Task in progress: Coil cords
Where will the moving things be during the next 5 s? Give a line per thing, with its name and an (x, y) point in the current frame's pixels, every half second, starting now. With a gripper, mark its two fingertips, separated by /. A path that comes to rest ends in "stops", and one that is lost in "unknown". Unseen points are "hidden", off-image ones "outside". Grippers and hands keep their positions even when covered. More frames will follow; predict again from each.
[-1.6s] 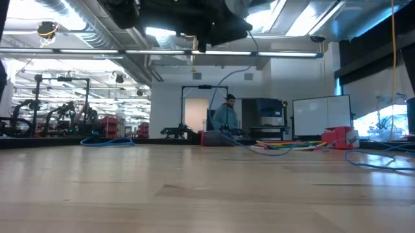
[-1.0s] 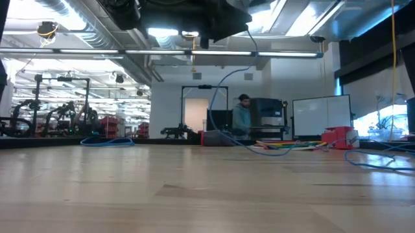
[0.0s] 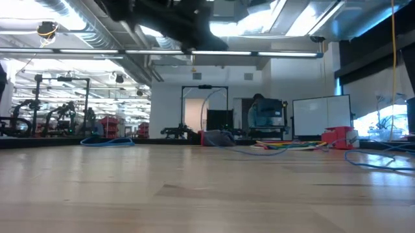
blue cable: (261, 154) (257, 154) (253, 153) (252, 150) (253, 146) (254, 143) (266, 129) (272, 130) (268, 136) (271, 134) (280, 123)
black cable spool: hidden hidden hidden (202, 24) hidden hidden (235, 12) (220, 35) (203, 24) hidden hidden
robot's left gripper: (227, 46)/(227, 46) (197, 26)/(197, 26) (221, 32)/(221, 32) (230, 36)/(230, 36) (231, 33)/(231, 33) (227, 41)/(227, 41) (192, 20)/(192, 20) (203, 6)/(203, 6) (231, 30)/(231, 30) (231, 37)/(232, 36) (231, 41)/(231, 41)
robot's right gripper: outside (234, 43)/(234, 43) (217, 41)/(217, 41) (216, 5)/(216, 5) outside outside outside (227, 35)/(227, 35) (210, 18)/(210, 18) outside outside

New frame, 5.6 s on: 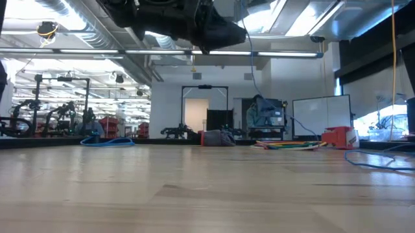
blue cable: (292, 118) (292, 125) (292, 127) (289, 130) (279, 133) (276, 134) (284, 127) (285, 130) (286, 132) (287, 131) (290, 125)
black cable spool: hidden (224, 13) (222, 9) hidden hidden (239, 12) (252, 34) (236, 43) (220, 42) (206, 13) hidden
robot's left gripper: (244, 37)/(245, 32) (238, 29)/(238, 24) (242, 15)/(243, 9) (236, 37)/(236, 37) (210, 48)/(210, 48) (199, 63)/(199, 63) (201, 40)/(201, 40) (209, 22)/(209, 21) (225, 10)/(225, 10) (230, 18)/(230, 18) (227, 31)/(227, 31)
robot's right gripper: outside outside outside outside outside (243, 6)/(243, 6) (255, 29)/(255, 29) (238, 50)/(238, 50) (224, 36)/(224, 36) outside outside

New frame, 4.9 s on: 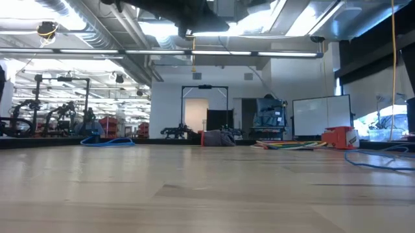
blue cable: (290, 125) (288, 125) (285, 127) (283, 128) (283, 130) (277, 141) (272, 148) (272, 148) (275, 145) (278, 142) (281, 140)
black cable spool: hidden hidden hidden hidden hidden hidden (239, 1) (241, 48) (220, 51) (204, 29) (198, 5)
robot's left gripper: (228, 28)/(228, 28) (214, 44)/(215, 43) (210, 9)/(210, 5) (223, 19)/(223, 14) (227, 12)/(227, 11) (221, 42)/(221, 42) (201, 52)/(201, 52) (202, 50)/(202, 50) (212, 36)/(212, 36) (221, 27)/(221, 26) (221, 25)/(222, 24)
robot's right gripper: outside outside outside outside outside outside outside (246, 43)/(246, 43) (225, 51)/(225, 51) (208, 20)/(208, 20) outside

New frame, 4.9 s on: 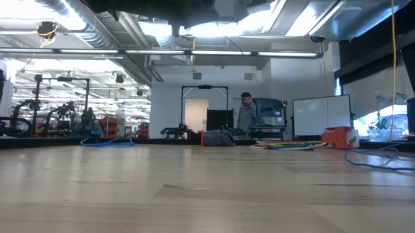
blue cable: (281, 140) (280, 140) (279, 140) (276, 147) (277, 148) (281, 146) (283, 143) (284, 144) (283, 150) (281, 153) (282, 154)
black cable spool: (198, 6) hidden hidden (242, 23) (234, 42) (217, 39) (198, 12) hidden hidden (239, 23) (231, 46)
robot's left gripper: (222, 24)/(222, 24) (221, 29)/(221, 28) (214, 43)/(214, 43) (189, 58)/(189, 58) (196, 43)/(197, 43) (211, 23)/(211, 23) (217, 19)/(217, 18) (214, 27)/(214, 27) (213, 33)/(213, 33) (186, 62)/(186, 62) (190, 47)/(190, 47)
robot's right gripper: outside outside outside outside (241, 43)/(241, 42) (213, 31)/(213, 31) outside outside outside outside (234, 41)/(234, 41)

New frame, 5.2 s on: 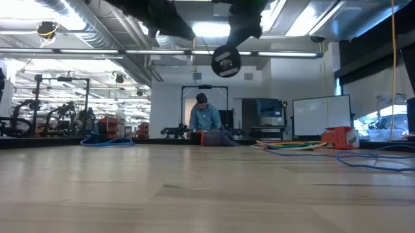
blue cable: (283, 154) (283, 153) (286, 146) (289, 144) (286, 145) (283, 150) (283, 152) (283, 152) (284, 152) (288, 151) (291, 152)
black cable spool: (226, 61) (192, 30) hidden hidden hidden (224, 18) (231, 61) (213, 55) (198, 31) (188, 10) hidden
robot's left gripper: (194, 36)/(194, 36) (201, 22)/(201, 22) (201, 19)/(201, 19) (201, 22)/(201, 22) (192, 40)/(192, 40) (173, 65)/(173, 65) (184, 50)/(184, 50) (214, 31)/(214, 31) (217, 35)/(217, 35) (217, 32)/(217, 32) (215, 48)/(215, 48)
robot's right gripper: (226, 53)/(227, 52) (195, 25)/(195, 25) outside outside outside outside (238, 61)/(238, 61) (217, 48)/(217, 48) (206, 20)/(206, 20) outside outside

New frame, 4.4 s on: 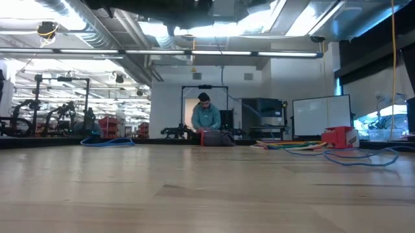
black cable spool: (188, 10) hidden hidden hidden hidden hidden (220, 4) (226, 32) (221, 55) (207, 52) (198, 37)
robot's left gripper: (217, 32)/(217, 32) (216, 39)/(216, 39) (214, 44)/(214, 44) (233, 31)/(234, 27) (242, 20)/(243, 12) (242, 15)/(242, 14) (200, 57)/(200, 57) (189, 56)/(189, 56) (202, 35)/(202, 35) (207, 27)/(207, 27) (217, 30)/(217, 30)
robot's right gripper: outside outside outside outside outside outside outside (233, 32)/(233, 32) (220, 46)/(220, 46) (215, 44)/(215, 44) (206, 26)/(206, 26)

